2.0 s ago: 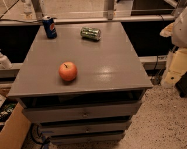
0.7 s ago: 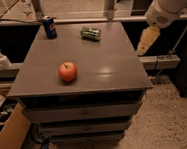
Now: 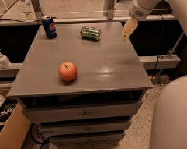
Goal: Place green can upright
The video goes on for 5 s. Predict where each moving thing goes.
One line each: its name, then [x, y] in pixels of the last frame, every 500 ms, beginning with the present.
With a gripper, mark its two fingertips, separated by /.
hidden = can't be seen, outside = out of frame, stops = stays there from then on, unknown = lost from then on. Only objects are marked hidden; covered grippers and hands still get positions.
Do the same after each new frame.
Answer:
green can: [91, 33] [91, 33] [91, 33] [91, 33] [91, 33] [91, 33] [91, 33] [91, 33] [91, 32] [91, 31] [94, 26]
robot gripper: [124, 40]/[127, 24] [114, 38]/[118, 23] [105, 37]/[110, 23] [97, 37]/[102, 23] [90, 38]/[96, 24] [85, 38]/[91, 25] [82, 40]/[88, 27] [82, 40]/[87, 28] [83, 37]/[88, 27] [85, 35]/[88, 26] [87, 29]/[90, 20]

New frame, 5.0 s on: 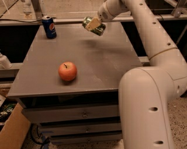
green can: [94, 26] [100, 22] [107, 20] [111, 24] [113, 28] [112, 29] [112, 30] [114, 33] [117, 36] [119, 39] [121, 41]
robot gripper: [87, 29]/[90, 20] [94, 23]/[95, 16] [100, 20]/[101, 14] [105, 23]/[106, 17] [108, 26]/[109, 20] [107, 28]/[108, 22] [108, 28]/[109, 23] [110, 31]/[111, 25] [113, 35]/[114, 29] [116, 38]/[117, 32] [118, 41]/[120, 34]

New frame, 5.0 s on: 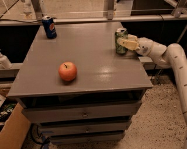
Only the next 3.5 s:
green can: [121, 41] [121, 41] [121, 41] [125, 41] [122, 40] [126, 41] [124, 41] [124, 40]
robot gripper: [118, 41]/[120, 34] [118, 41]/[120, 35] [118, 41]/[120, 35] [122, 46]/[126, 37] [128, 52]/[134, 38] [131, 51]/[137, 37] [135, 49]/[141, 35] [140, 39]/[144, 21]

